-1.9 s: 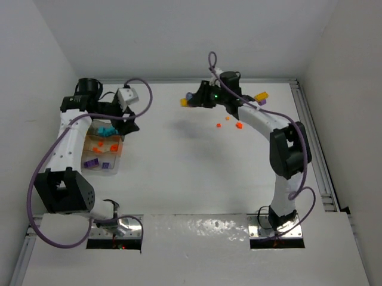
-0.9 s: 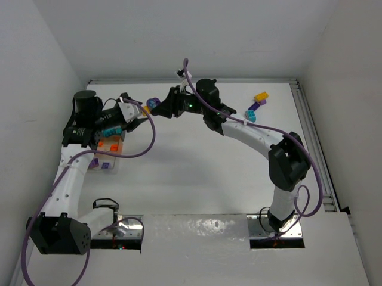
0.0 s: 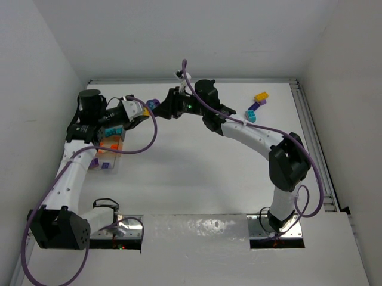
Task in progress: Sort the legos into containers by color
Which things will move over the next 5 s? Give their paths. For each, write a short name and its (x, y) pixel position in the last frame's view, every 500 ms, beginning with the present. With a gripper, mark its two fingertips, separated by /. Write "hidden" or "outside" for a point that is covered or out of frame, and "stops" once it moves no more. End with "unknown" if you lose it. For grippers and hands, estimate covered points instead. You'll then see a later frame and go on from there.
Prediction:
yellow lego brick: (146, 111) (136, 126) (101, 132) (69, 138) (75, 147) hidden hidden hidden hidden hidden (75, 147)
round purple lego piece: (153, 105) (186, 94) (180, 97) (172, 101) (170, 103) (159, 114) (154, 128) (154, 133) (149, 131) (146, 128) (121, 130)
robot's left gripper: (146, 109)/(148, 115) (133, 123)/(136, 127) (49, 131)/(55, 129) (62, 134)/(69, 132) (78, 112)/(89, 113) (128, 111)/(134, 130) (149, 127)/(149, 141) (147, 123)/(148, 141) (148, 127)/(148, 137) (148, 129)/(148, 136) (121, 124)/(125, 127)
robot's right gripper: (152, 111)/(156, 109) (184, 99)/(188, 99) (181, 101)/(185, 101) (171, 105)/(175, 104) (170, 108)/(174, 106) (158, 121)/(162, 119) (157, 134)/(159, 129) (158, 138)/(159, 132) (151, 137)/(152, 130) (151, 138)/(153, 127) (169, 140)/(178, 122)

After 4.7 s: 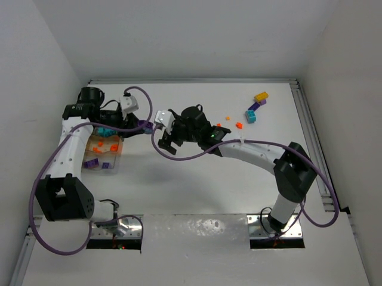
round purple lego piece: (146, 126) (106, 136) (90, 156) (93, 162) hidden hidden hidden hidden hidden (103, 163) (103, 163)
teal lego brick: (251, 116) (251, 116) (251, 116) (251, 116) (251, 116) (251, 116) (251, 116) (250, 116) (228, 115) (189, 118) (179, 128)
robot's left gripper: (141, 125)/(143, 130) (92, 137)/(98, 139) (85, 156)/(91, 157) (80, 154)/(99, 156) (78, 127)/(96, 130) (111, 115)/(124, 122) (173, 109)/(181, 117) (163, 106)/(173, 115) (161, 105)/(169, 118) (167, 115)/(170, 130) (175, 123)/(174, 137)
robot's right gripper: (160, 144)/(166, 125) (173, 143)/(183, 125) (169, 140)/(179, 122) (170, 140)/(181, 121) (224, 106)/(226, 106) (244, 114)/(257, 117) (247, 110)/(263, 112) (248, 114)/(253, 114) (239, 101)/(244, 99) (186, 124)/(188, 119) (179, 130)/(181, 125)

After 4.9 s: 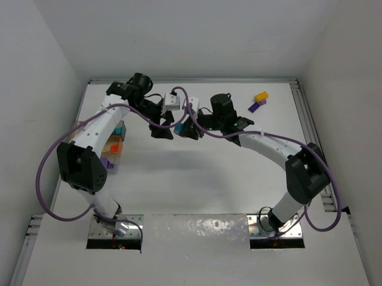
teal lego brick: (180, 129) (176, 125) (174, 125) (125, 112) (112, 122) (112, 129) stops
robot's left gripper: (174, 123)/(173, 137) (177, 126)/(176, 133) (173, 127)/(173, 132) (123, 115)/(128, 117) (107, 125)/(112, 125) (104, 123)/(117, 123) (139, 102)/(145, 105) (205, 116)/(213, 126) (218, 116)/(225, 124) (220, 120)/(224, 124) (219, 124)/(221, 126)
robot's right gripper: (180, 132)/(181, 127) (176, 130)/(177, 124) (179, 136)/(184, 119) (194, 144)/(204, 127) (195, 141)/(206, 125) (195, 141)/(206, 125) (220, 122)/(228, 120) (253, 135)/(270, 140) (257, 142)/(273, 148) stops

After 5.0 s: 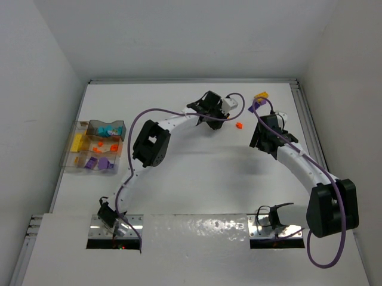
small orange lego plate: (239, 125) (239, 125) (239, 125) (239, 125) hidden (239, 125) hidden (239, 125) (239, 125) (237, 126) (222, 127)
small orange lego plate: (239, 125) (239, 125) (239, 125) hidden hidden (239, 125) hidden (239, 125) (239, 125) (238, 126) (223, 127)
small orange lego plate: (240, 126) (240, 126) (240, 126) hidden hidden (240, 126) hidden (240, 126) (240, 126) (239, 126) (224, 127)
robot's left gripper: (219, 124)/(221, 126) (219, 125)/(220, 126) (210, 109)/(211, 110) (97, 128)/(98, 129) (97, 152)/(99, 152) (97, 144)/(103, 146) (94, 135)/(103, 138) (93, 127)/(102, 130) (93, 123)/(102, 125) (92, 119)/(102, 121) (113, 113)/(121, 117)
robot's right gripper: (258, 143)/(272, 148) (258, 143)/(272, 147) (258, 141)/(271, 145) (239, 126)/(251, 128) (235, 127)/(246, 129) (231, 132)/(245, 131) (237, 124)/(248, 118) (237, 135)/(243, 125) (240, 130)/(244, 123) (241, 127)/(241, 127) (236, 130)/(237, 129)

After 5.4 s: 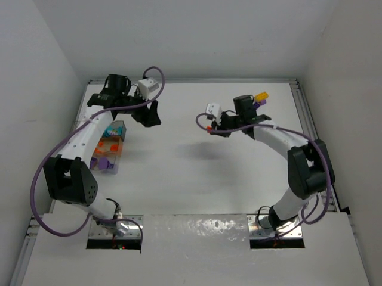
small orange lego plate: (208, 129) (183, 135) (183, 133) (183, 131) (183, 131) (175, 132) (126, 135) (101, 142) (107, 148) stops
small orange lego plate: (209, 129) (184, 135) (184, 133) (184, 131) (185, 132) (189, 137) (193, 140) (195, 142) (193, 142) (186, 138) hidden
small orange lego plate: (211, 129) (185, 135) (185, 133) (186, 131) (187, 132) (191, 138) (195, 141) (197, 142) (195, 142) (188, 139) (185, 136)
robot's left gripper: (151, 114)/(159, 121) (178, 125)/(184, 128) (180, 129)/(184, 130) (180, 129)/(182, 130) (180, 130)/(182, 130) (175, 132)/(176, 132) (147, 123)/(148, 124) (100, 144)/(102, 144) (97, 138)/(108, 140) (161, 129)/(171, 137) (179, 132)/(185, 138)
robot's right gripper: (212, 130)/(212, 129) (187, 137)/(187, 135) (185, 132)/(185, 130) (184, 131)/(185, 129) (185, 132)/(185, 130) (192, 138)/(192, 136) (197, 143)/(198, 141) (197, 142)/(198, 140) (197, 142)/(198, 140) (186, 137)/(186, 135) (183, 138)/(183, 135)

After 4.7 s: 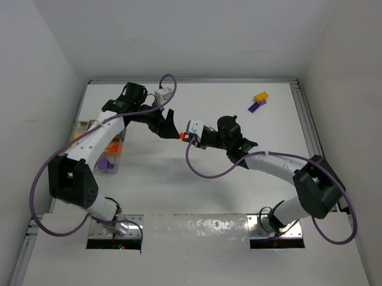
small orange lego plate: (181, 136) hidden (177, 137) (153, 134) (109, 135) (102, 150) (103, 150) hidden hidden hidden (103, 150)
small orange lego plate: (183, 136) (185, 137) (186, 139) (192, 141) hidden (194, 144) (183, 138) (179, 137) (179, 136) (170, 135) (104, 124)
robot's left gripper: (170, 128)/(179, 136) (180, 133)/(184, 137) (183, 134)/(183, 135) (163, 131)/(164, 132) (96, 132)/(97, 132) (95, 138)/(107, 139) (164, 123)/(171, 130) (177, 128)/(183, 134) (181, 133)/(181, 133) (174, 132)/(174, 132) (94, 129)/(95, 129)
robot's right gripper: (183, 137)/(184, 134) (183, 138)/(184, 136) (183, 137)/(183, 134) (197, 146)/(198, 144) (197, 145)/(198, 143) (195, 144)/(196, 142) (183, 137)/(184, 135) (178, 135)/(179, 133) (179, 134)/(180, 132) (184, 140)/(192, 124) (195, 145)/(207, 127)

